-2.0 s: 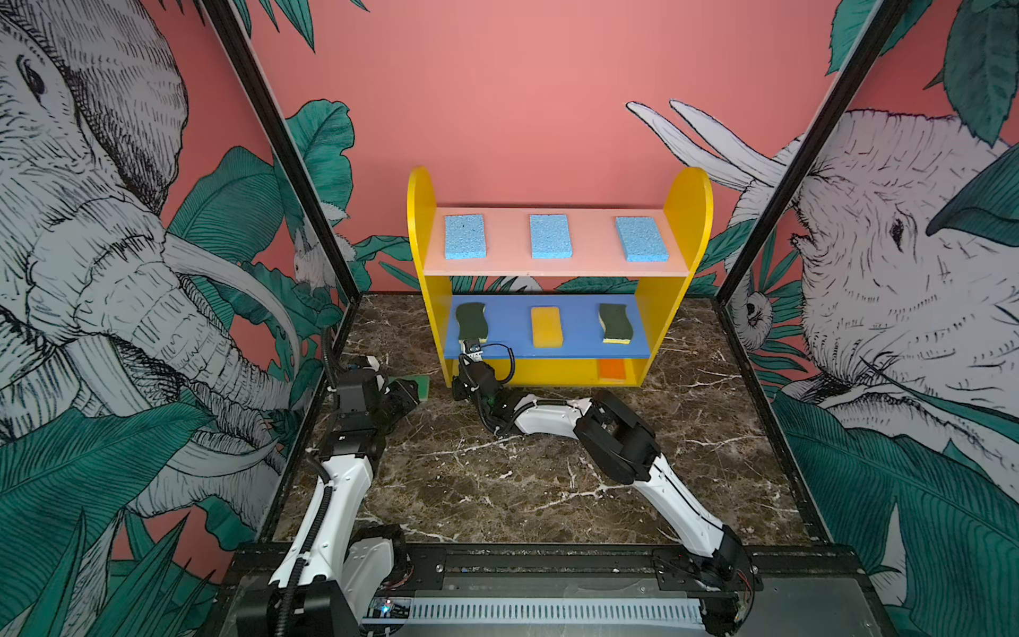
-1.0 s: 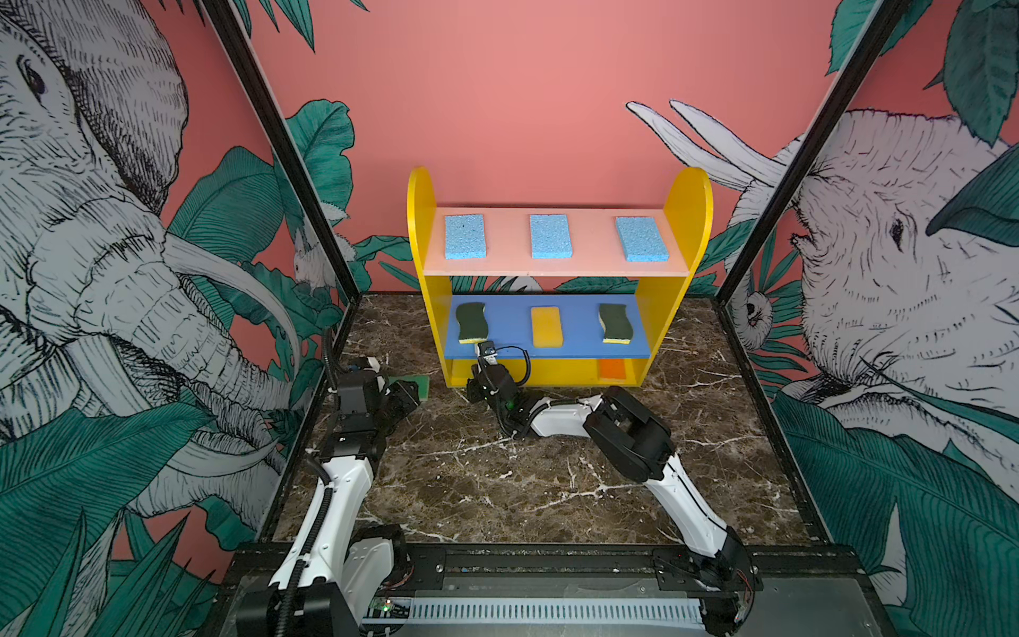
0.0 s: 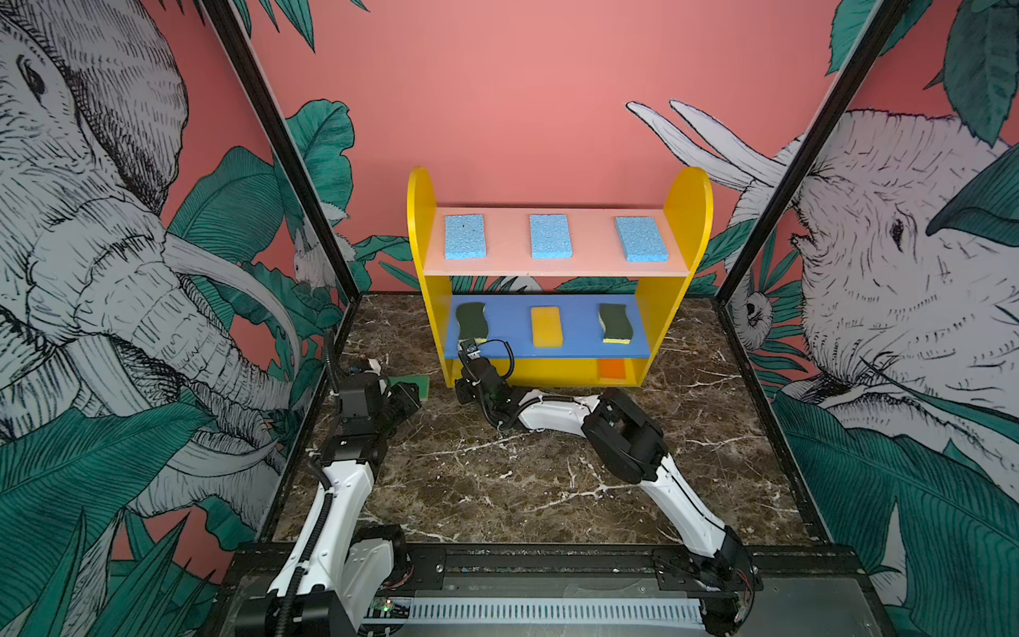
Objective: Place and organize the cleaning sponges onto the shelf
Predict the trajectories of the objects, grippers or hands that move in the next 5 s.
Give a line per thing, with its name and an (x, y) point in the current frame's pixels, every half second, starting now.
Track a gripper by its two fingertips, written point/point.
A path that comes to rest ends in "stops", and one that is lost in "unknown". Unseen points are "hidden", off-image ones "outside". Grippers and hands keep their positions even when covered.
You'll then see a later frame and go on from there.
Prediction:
left gripper: (408, 385)/(420, 403) (408, 387)/(420, 405) (409, 388)/(421, 407) (409, 391)/(421, 410) (407, 392)/(419, 413) (402, 386)/(414, 404) (395, 369)/(405, 383) (383, 350)/(396, 359) (386, 348)/(400, 354) (390, 357)/(405, 362) (399, 391)/(415, 388)
right gripper: (455, 381)/(466, 374) (454, 382)/(465, 374) (458, 385)/(469, 377) (475, 394)/(486, 387) (502, 405)/(513, 397) (539, 409)/(550, 399) (549, 408)/(560, 398) (545, 408)/(556, 398) (538, 408)/(549, 398) (535, 409)/(545, 399) (532, 413)/(542, 402)

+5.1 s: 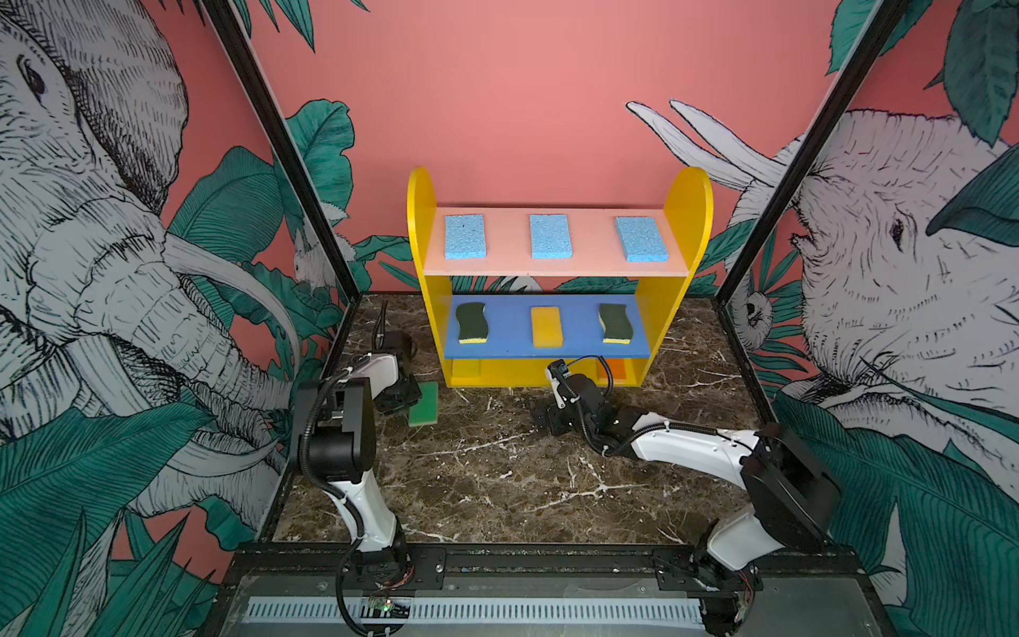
bright green sponge: (423, 404) (428, 404) (426, 404) (428, 407) (442, 417) (448, 422) (449, 422) (447, 422) (446, 423) (467, 409) (493, 392)
right gripper: (532, 414)/(541, 403) (507, 424)/(513, 412) (478, 434)/(480, 419) (472, 440)/(470, 423) (473, 447)/(467, 429) (460, 451)/(459, 427) (459, 443)/(459, 415) (455, 441)/(455, 408) (450, 441)/(455, 413) (467, 426)/(477, 405) (489, 408)/(505, 393)

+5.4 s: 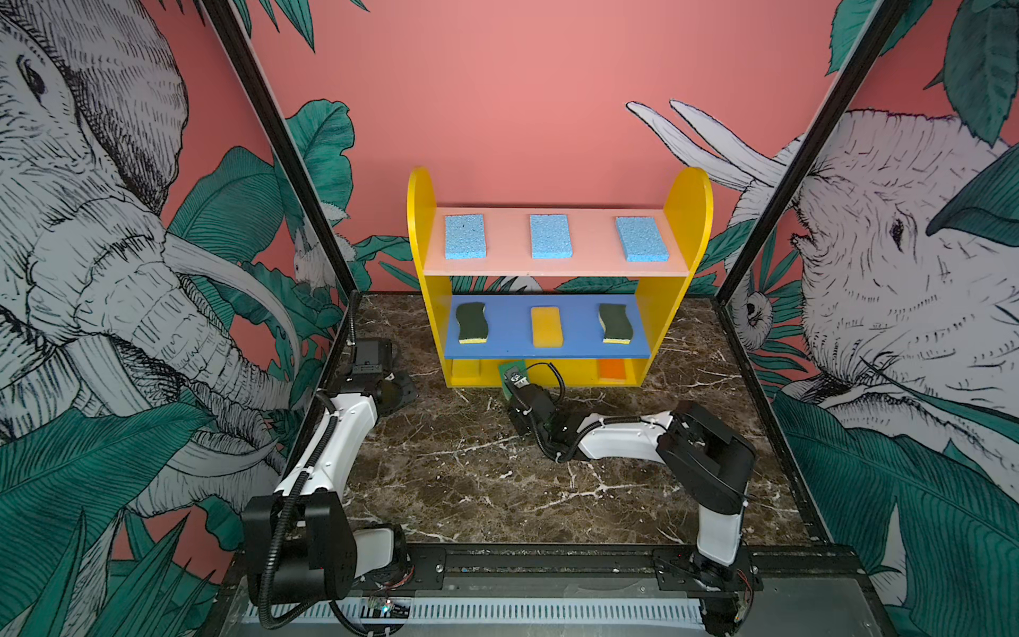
bright green sponge: (514, 377) hidden hidden hidden hidden hidden (538, 366) stops
right gripper: (506, 393)/(527, 384) (522, 379)/(544, 373) (524, 369)/(548, 365) (523, 368)/(550, 363) (520, 372)/(553, 365) (522, 385)/(553, 378) (533, 393)/(546, 388) (528, 386)/(539, 381) (528, 383)/(539, 378) (533, 393)/(544, 387) (531, 392)/(542, 386)

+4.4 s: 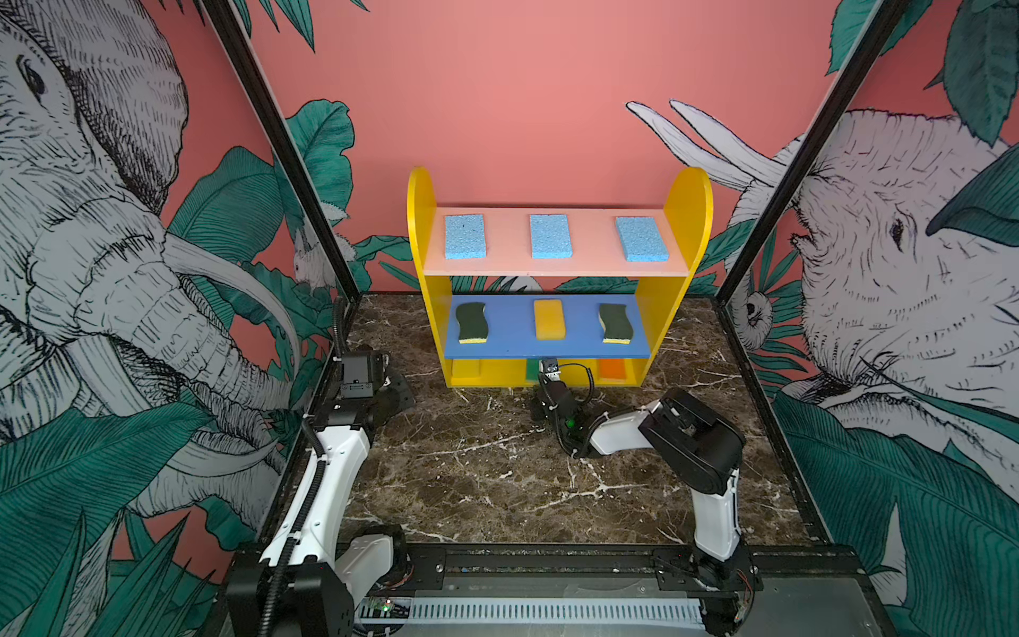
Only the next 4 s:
right gripper: (533, 393)/(545, 387) (531, 392)/(542, 386) (529, 391)/(540, 385) (527, 390)/(538, 384) (517, 408)/(528, 400) (559, 413)/(571, 404) (644, 405)/(654, 397) (691, 395)/(701, 387) (669, 398)/(677, 387)

